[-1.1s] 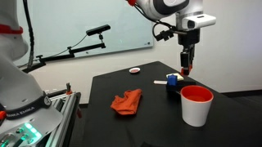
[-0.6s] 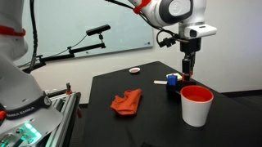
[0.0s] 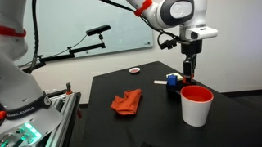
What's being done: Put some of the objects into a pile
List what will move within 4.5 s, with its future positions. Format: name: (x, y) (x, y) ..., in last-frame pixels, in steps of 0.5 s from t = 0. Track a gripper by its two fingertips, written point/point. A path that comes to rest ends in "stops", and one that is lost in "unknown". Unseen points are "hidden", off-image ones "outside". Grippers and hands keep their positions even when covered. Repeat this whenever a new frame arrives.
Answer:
gripper: (189, 82)/(191, 77) (189, 84)/(191, 79) (188, 86)/(191, 81) (188, 86)/(191, 79) (188, 85)/(192, 78) (174, 63)/(179, 57) (139, 60)/(142, 56) (135, 62)/(136, 59) (134, 63)/(133, 59) (134, 63)/(133, 59)

